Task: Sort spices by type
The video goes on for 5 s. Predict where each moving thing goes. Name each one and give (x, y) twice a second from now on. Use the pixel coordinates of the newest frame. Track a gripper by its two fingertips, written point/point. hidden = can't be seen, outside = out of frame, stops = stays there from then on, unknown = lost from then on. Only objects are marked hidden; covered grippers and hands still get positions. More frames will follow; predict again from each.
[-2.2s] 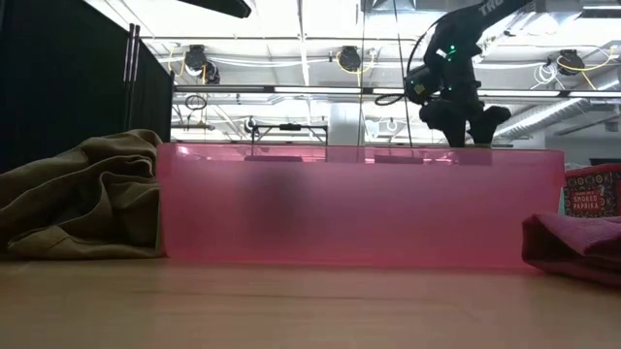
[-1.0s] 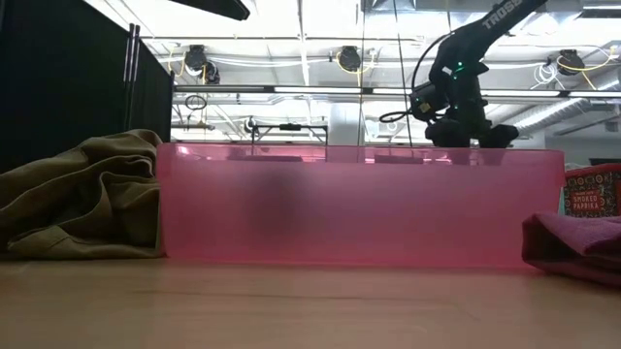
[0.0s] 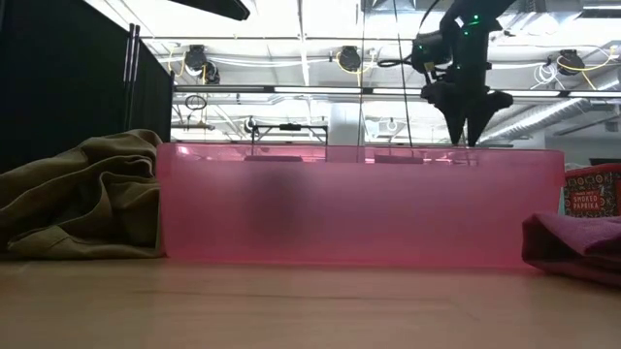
robot's right gripper: (457, 143)/(470, 145) (474, 168)/(474, 168) (495, 159)/(495, 159) (499, 158)/(499, 158) (520, 172)/(520, 172) (519, 164)/(519, 164) (477, 160)/(477, 160) (483, 163)/(483, 163) (483, 163)/(483, 163) (481, 167)/(481, 167) (490, 168)/(490, 168)

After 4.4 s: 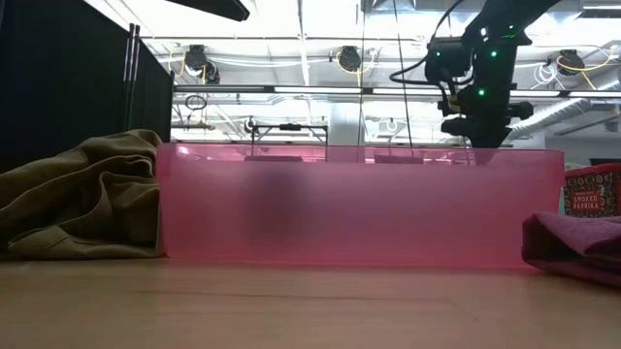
robot's right gripper: (480, 165)/(480, 165) (485, 168)/(485, 168) (492, 162)/(492, 162) (487, 159)/(487, 159) (485, 166)/(485, 166) (512, 165)/(512, 165) (488, 161)/(488, 161) (484, 165)/(484, 165) (494, 162)/(494, 162) (536, 165)/(536, 165) (514, 176)/(514, 176)

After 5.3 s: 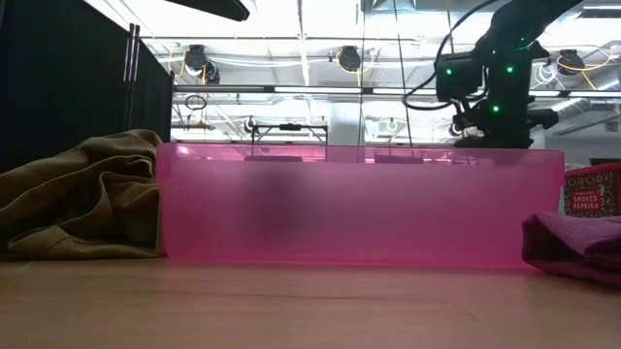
robot's left gripper: (252, 18)/(248, 20) (252, 18)/(248, 20) (251, 19)/(251, 12) (239, 12)/outside (234, 12)/outside (154, 37)/outside outside outside outside outside outside
robot's right gripper: (501, 178)/(501, 178) (505, 172)/(505, 172) (434, 113)/(434, 113) (416, 75)/(416, 75) (405, 64)/(405, 64) (409, 56)/(409, 56) (413, 49)/(413, 49) (409, 55)/(409, 55) (405, 64)/(405, 64) stops

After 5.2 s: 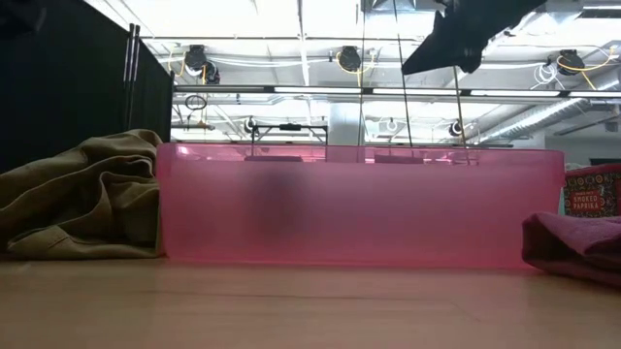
dark rectangular spice tin: hidden hidden hidden hidden (139, 12) (190, 40) (275, 86) (327, 118) (345, 151) (349, 173) (353, 189)
robot's left gripper: outside outside outside outside (27, 32)/(38, 18) (228, 32)/(231, 12) (276, 90)/(278, 79) (335, 110)/(338, 103) (347, 136)/(350, 132) (350, 168)/(353, 167) (354, 181)/(356, 181)
robot's right gripper: (403, 71)/(403, 71) (402, 75)/(402, 75) (401, 74)/(401, 74) (401, 74)/(401, 74) (433, 105)/(433, 105) (485, 122)/(485, 122) (516, 126)/(516, 126) (515, 126)/(515, 126) (510, 123)/(510, 123) stops

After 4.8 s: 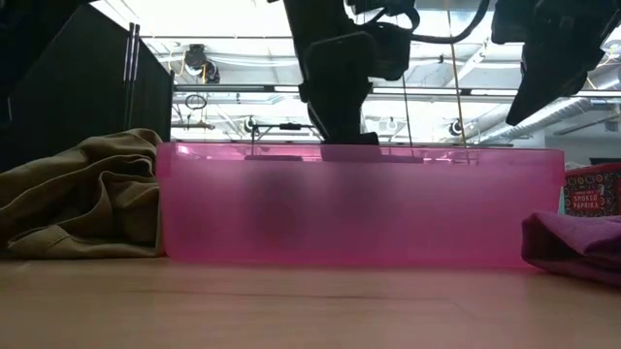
dark rectangular spice tin: (351, 182) (354, 196) (361, 203) stops
robot's left gripper: (354, 171)/(357, 170) (356, 179)/(360, 179) (361, 160)/(368, 161) (359, 123)/(360, 118) (284, 178)/(284, 178) (290, 183)/(290, 183) (306, 181)/(305, 181) (295, 171)/(295, 171) (254, 16)/(254, 16) outside outside
robot's right gripper: (509, 123)/(509, 123) (505, 122)/(505, 122) (505, 122)/(505, 122) (503, 121)/(503, 121) (502, 121)/(502, 121) (501, 120)/(501, 120) (502, 120)/(502, 120) (502, 120)/(502, 120) (481, 111)/(481, 111) (452, 89)/(452, 89) (416, 36)/(416, 36)

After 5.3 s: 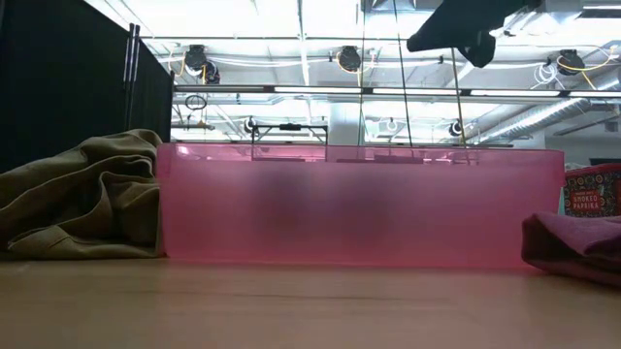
small jar of brown spice: hidden hidden hidden hidden hidden hidden hidden (223, 61) (277, 85) (325, 106) hidden
robot's left gripper: outside outside outside outside outside outside outside (150, 48)/(114, 27) (310, 98)/(308, 98) (324, 139)/(328, 139) (322, 169)/(325, 169)
robot's right gripper: (409, 47)/(409, 47) (405, 55)/(405, 55) (405, 56)/(405, 56) (408, 60)/(408, 60) (408, 60)/(408, 60) (408, 60)/(408, 60) (408, 60)/(408, 60) (411, 66)/(411, 66) (454, 91)/(454, 91) stops

